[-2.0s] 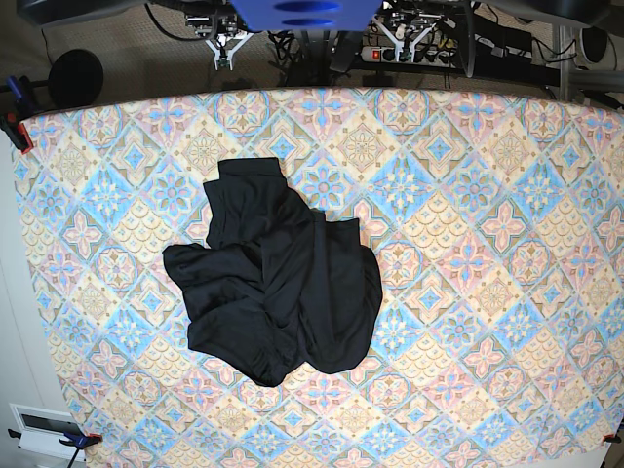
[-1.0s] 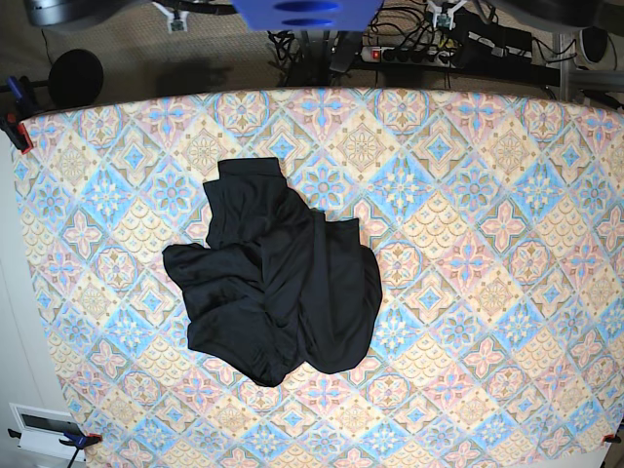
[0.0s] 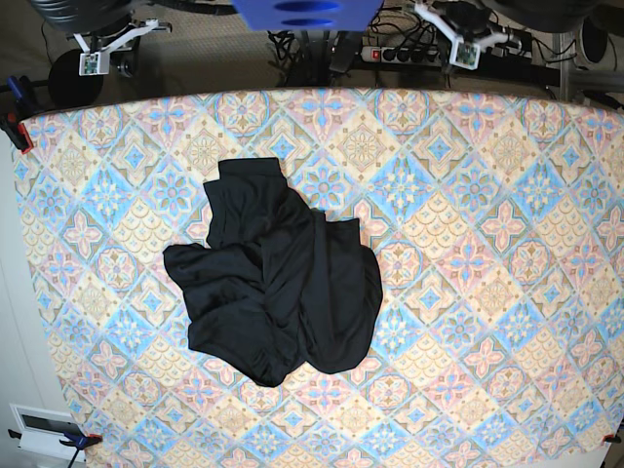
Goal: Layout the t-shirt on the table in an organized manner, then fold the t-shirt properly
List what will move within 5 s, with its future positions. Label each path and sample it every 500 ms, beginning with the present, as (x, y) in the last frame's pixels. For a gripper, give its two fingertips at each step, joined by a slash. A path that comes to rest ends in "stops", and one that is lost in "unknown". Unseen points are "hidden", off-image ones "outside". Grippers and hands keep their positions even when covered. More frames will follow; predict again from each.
black t-shirt: (279, 276) (279, 276) (279, 276) (312, 269) (369, 257) (425, 245) (436, 243) stops
robot's left gripper: (444, 71)/(443, 71) (415, 179)/(414, 179) (343, 221)/(321, 213) (305, 245)/(299, 242) (459, 257)/(457, 257) (550, 223)/(548, 223) (543, 182)/(528, 186) (532, 172)/(518, 176) (528, 170)/(513, 175) (527, 170)/(513, 175) (526, 178)/(511, 183)
robot's right gripper: (136, 68)/(136, 68) (141, 111)/(141, 111) (143, 128)/(143, 128) (143, 133)/(143, 133) (182, 166)/(182, 166) (243, 207)/(233, 210) (294, 261)/(282, 266) (317, 264)/(301, 269) (330, 272)/(314, 277) (316, 280)/(315, 280) (284, 294)/(283, 295)

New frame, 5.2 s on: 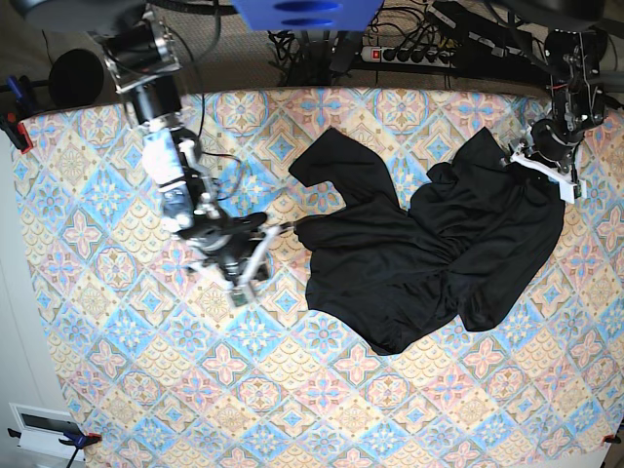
black t-shirt: (435, 243) (435, 243) (435, 243) (435, 243) (428, 242) (406, 240) (367, 228) (359, 226) (363, 226) (368, 226) (369, 226)
robot's left gripper: (526, 179)/(511, 184) (568, 234)/(553, 241) (513, 270)/(497, 273) (505, 271)/(489, 275) (505, 270)/(488, 274) (492, 283)/(474, 285) (460, 290)/(441, 289) (423, 266)/(418, 262) (511, 317)/(510, 316) (569, 276)/(568, 276) (501, 249)/(486, 248)
robot's right gripper: (260, 273)/(260, 273) (278, 258)/(270, 260) (327, 265)/(311, 270) (333, 260)/(308, 271) (326, 250)/(326, 250) (260, 250)/(260, 251) (157, 222)/(157, 222) (159, 222)/(158, 222) (150, 220)/(150, 220) (177, 168)/(177, 168) (175, 188)/(156, 192)

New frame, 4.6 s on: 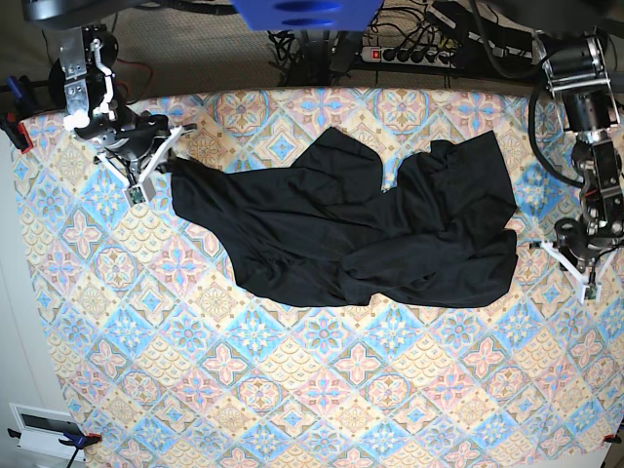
black t-shirt: (369, 226) (369, 226) (369, 226) (367, 227) (367, 228) (361, 235) (346, 253) (352, 295) (362, 324) (358, 298) (358, 268)
robot's left gripper: (559, 267)/(558, 267) (490, 248)/(472, 246) (458, 236)/(438, 230) (475, 254)/(472, 254) (494, 265)/(491, 265) (505, 271)/(502, 271) (532, 310)/(530, 310) (554, 364)/(551, 365) (571, 402)/(569, 403) (534, 329)/(531, 328) (507, 210)/(504, 210)
robot's right gripper: (171, 161)/(171, 162) (176, 216)/(157, 221) (244, 276)/(226, 283) (240, 288)/(223, 295) (258, 278)/(242, 284) (259, 291)/(258, 291) (198, 329)/(197, 329) (185, 347)/(184, 347) (168, 457)/(167, 457) (174, 385)/(173, 385) (192, 233)/(191, 234)

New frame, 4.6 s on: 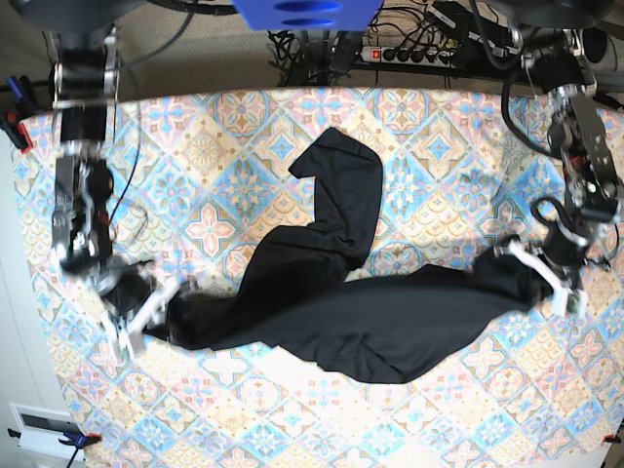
black t-shirt: (357, 292) (358, 261) (360, 230) (361, 212) (361, 212) (361, 212) (359, 211) (345, 198) (330, 186) stops
robot's left gripper: (528, 300)/(525, 300) (507, 196)/(505, 195) (525, 162)/(522, 160) (517, 148)/(514, 146) (522, 160)/(500, 150) (520, 180)/(497, 173) (522, 181)/(499, 174) (526, 199)/(503, 192) (528, 245)/(507, 246) (497, 257)/(477, 260) (476, 290)/(476, 290)
robot's right gripper: (187, 339)/(186, 339) (192, 210)/(191, 210) (172, 165)/(162, 172) (194, 176)/(184, 183) (239, 185)/(226, 198) (246, 174)/(235, 190) (240, 153)/(232, 164) (182, 128)/(180, 129) (155, 143)/(146, 152) (170, 148)/(158, 158) (167, 170)/(155, 180)

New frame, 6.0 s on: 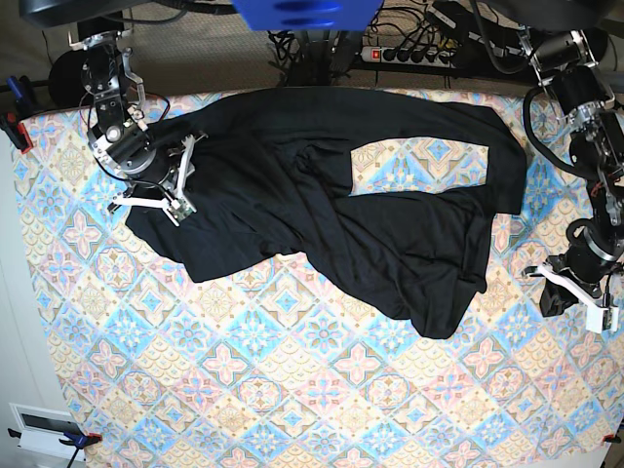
black t-shirt: (330, 194) (330, 194) (330, 195) (330, 196) (328, 196) (321, 183) (320, 177) (320, 175) (320, 175) (324, 177) (344, 187)
robot's left gripper: (543, 315)/(542, 315) (508, 312)/(491, 318) (458, 322)/(437, 326) (425, 317)/(424, 317) (435, 355)/(433, 355) (493, 281)/(492, 281) (486, 161)/(484, 161) (492, 146)/(479, 141) (505, 217)/(486, 219) (466, 243)/(446, 245) (454, 260)/(453, 261)

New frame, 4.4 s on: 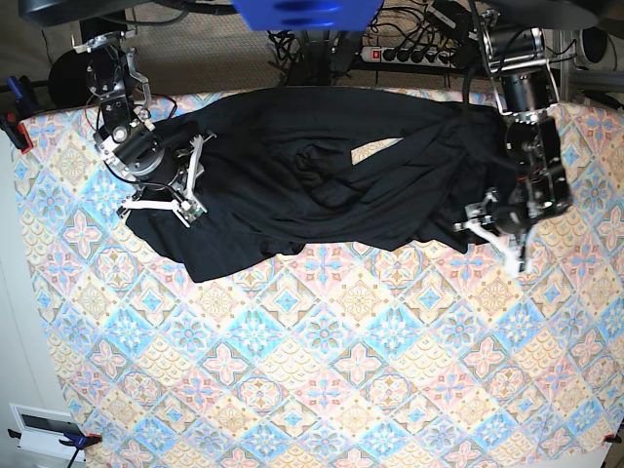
black t-shirt: (320, 175) (340, 185) (365, 200) (396, 227) (402, 233) (400, 230) (400, 230) (401, 228) (410, 215) (433, 200) (433, 200)
robot's left gripper: (480, 236)/(460, 239) (449, 251)/(448, 251) (524, 334)/(524, 334) (597, 416)/(596, 416) (575, 317)/(560, 324) (558, 233)/(539, 241) (553, 258)/(533, 265) (531, 245)/(529, 245) (607, 171)/(606, 172) (584, 150)/(583, 151) (592, 157)/(582, 164)
robot's right gripper: (192, 191)/(179, 201) (192, 191)/(179, 202) (192, 192)/(179, 202) (191, 200)/(178, 210) (201, 207)/(188, 217) (231, 187)/(215, 202) (253, 180)/(232, 200) (262, 180)/(241, 199) (275, 174)/(254, 194) (284, 171)/(264, 191) (313, 201)/(292, 218)

